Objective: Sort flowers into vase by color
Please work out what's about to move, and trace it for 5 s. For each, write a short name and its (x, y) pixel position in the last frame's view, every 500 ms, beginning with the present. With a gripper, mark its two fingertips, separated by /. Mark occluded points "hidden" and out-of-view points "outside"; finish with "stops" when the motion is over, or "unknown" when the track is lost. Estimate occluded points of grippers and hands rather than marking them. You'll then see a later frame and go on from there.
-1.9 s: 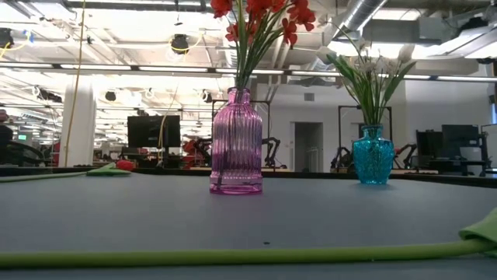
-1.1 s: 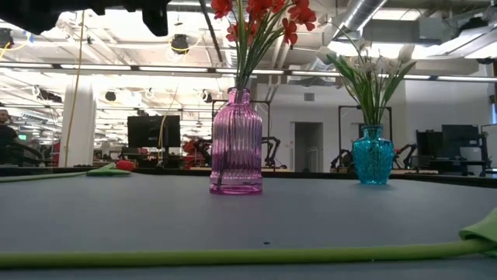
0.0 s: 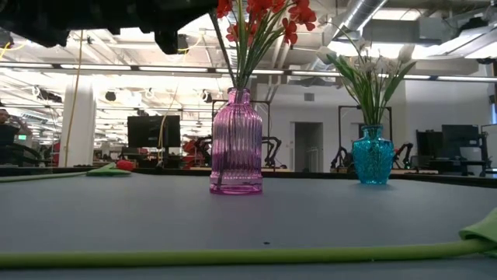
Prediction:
red flower bunch with thin leaves: (220, 31) (224, 33) (228, 34) (231, 40) (232, 48) (233, 55) (234, 56) stops
robot's left gripper: (217, 0)/(217, 0) (219, 7)/(219, 7) (222, 21)/(221, 21) (239, 49)/(239, 49) (237, 60)/(236, 52) (214, 72)/(208, 65) (147, 109)/(138, 113) (130, 94)/(117, 96) (146, 46)/(140, 40) (116, 113)/(124, 113) (95, 150)/(105, 153)

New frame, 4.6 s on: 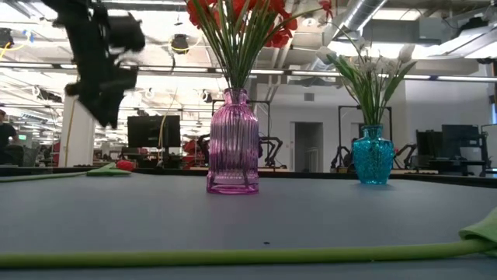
red tulip: (82, 172) (82, 172) (83, 172) (88, 172) (118, 149) (171, 72) hidden hidden hidden hidden (225, 12)
robot's left gripper: (107, 126)/(116, 127) (92, 154)/(102, 157) (79, 172)/(90, 176) (78, 182)/(85, 184) (114, 166)/(114, 166) (176, 46)/(176, 46) outside outside outside outside outside

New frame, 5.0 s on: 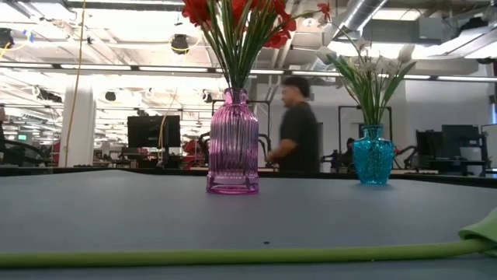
red tulip: (225, 12) (225, 13) (226, 15) (227, 16) (229, 17) (232, 19) (235, 22) (237, 25) (239, 33) (240, 41) (242, 45)
robot's left gripper: outside outside outside outside outside outside (145, 39)/(129, 29) (152, 54)/(138, 46) stops
robot's right gripper: outside outside outside outside outside outside outside outside (235, 2)/(236, 3) (236, 20)/(237, 22) (229, 16)/(236, 31)

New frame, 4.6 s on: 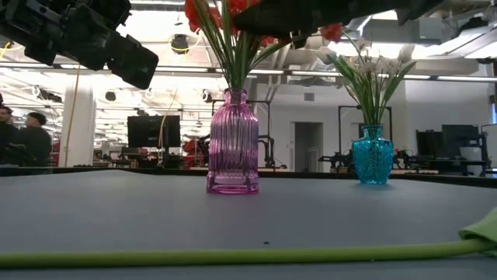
red tulip: (241, 43) (242, 45) (244, 48) (245, 50) stops
red tulip: (283, 254) (283, 254) (283, 254) (283, 254) (283, 254) (283, 254) (291, 195) (298, 136) (278, 87) (215, 51) (188, 40)
robot's left gripper: (151, 58)/(137, 49) (149, 56)/(134, 47) (144, 53)/(128, 43) (144, 53)/(128, 43) (144, 53)/(129, 43) (130, 47)/(111, 35) (114, 47)/(93, 34) (121, 52)/(100, 41) (128, 46)/(111, 30) (142, 67)/(138, 47) (168, 64)/(163, 40)
robot's right gripper: (236, 22)/(237, 25) (227, 15)/(236, 33) (255, 24)/(260, 42) outside/(271, 29) outside/(332, 8) (398, 20)/(336, 107) outside/(418, 259) outside (289, 90)/(289, 90) (230, 47)/(230, 47) (218, 37)/(218, 37)

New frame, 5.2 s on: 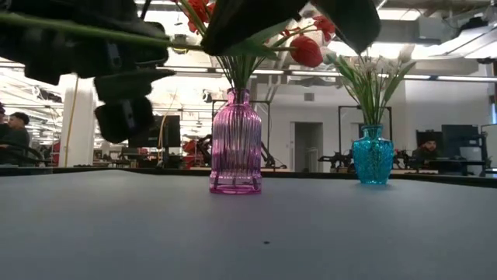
red tulip: (186, 42) (190, 37) (174, 32) (120, 15) hidden hidden (154, 25) (172, 28) (196, 27) (205, 30) (216, 31)
robot's left gripper: (171, 72)/(166, 45) (180, 40)/(173, 8) (174, 33)/(174, 31) (108, 18)/(108, 18) outside outside outside outside (197, 14)/(197, 14) (213, 6)/(213, 6) (226, 16)/(226, 16)
robot's right gripper: (212, 42)/(212, 42) (209, 41)/(209, 41) (200, 31)/(197, 25) (236, 17)/outside (338, 63)/(330, 48) (345, 62)/(342, 48) (347, 71)/(346, 56) (352, 101)/(347, 100) (333, 77)/(331, 82) stops

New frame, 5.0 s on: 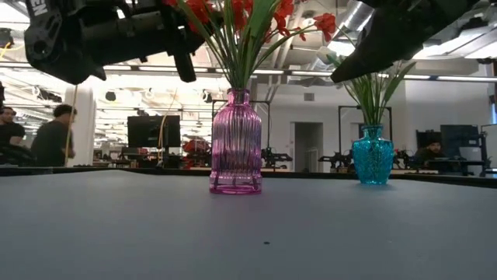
red tulip: (216, 31) (220, 32) (225, 36) (229, 43) (236, 45) stops
robot's left gripper: (226, 16)/(226, 16) (230, 16)/(230, 16) (234, 35)/(234, 35) (234, 51)/(234, 51) (247, 62)/(247, 60) (241, 61)/(238, 47) (214, 69)/(209, 56) (189, 82)/(184, 74) (176, 24)/(170, 15) (150, 52)/(146, 45) (137, 73)/(133, 66)
robot's right gripper: (333, 76)/(331, 78) (341, 70)/(339, 73) (341, 70)/(338, 73) (341, 69)/(338, 72) (340, 68)/(337, 71) (349, 65)/(345, 68) (349, 65)/(345, 68) (345, 32)/(341, 37) (353, 12)/(350, 15) (347, 51)/(347, 52) (351, 75)/(351, 76)

